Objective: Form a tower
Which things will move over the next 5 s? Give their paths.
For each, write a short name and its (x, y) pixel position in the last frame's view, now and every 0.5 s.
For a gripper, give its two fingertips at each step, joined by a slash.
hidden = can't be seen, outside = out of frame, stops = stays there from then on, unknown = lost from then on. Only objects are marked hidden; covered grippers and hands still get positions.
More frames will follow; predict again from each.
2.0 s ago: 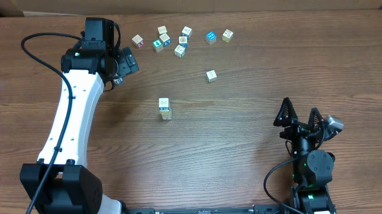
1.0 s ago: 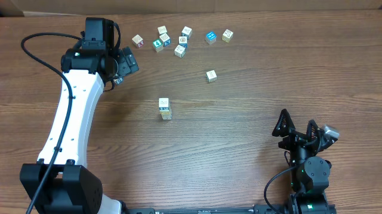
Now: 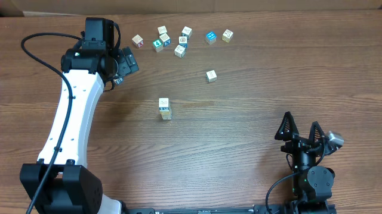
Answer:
robot's right gripper: (289, 114)/(314, 122) (290, 113)/(315, 122) (290, 113)/(315, 122) (290, 113)/(315, 122) (280, 117)/(312, 119) (277, 118)/(310, 118) stops

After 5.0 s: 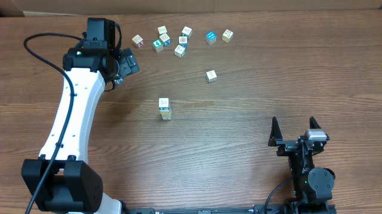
robot's left gripper: (100, 77)/(130, 65) (101, 77)/(130, 66) (102, 75)/(131, 64) (112, 22)/(141, 10) outside outside (139, 49)/(171, 44) (125, 82)/(156, 79) (98, 111)/(128, 105) (82, 121)/(112, 115) (81, 119)/(111, 114)

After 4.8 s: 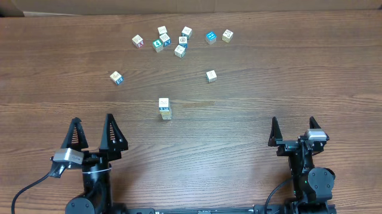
robot's left gripper: (77, 119)/(108, 114) (86, 120)/(115, 115) (91, 122)/(119, 116) (98, 129)/(125, 121) (98, 129)/(125, 121) (97, 128)/(125, 122) stops

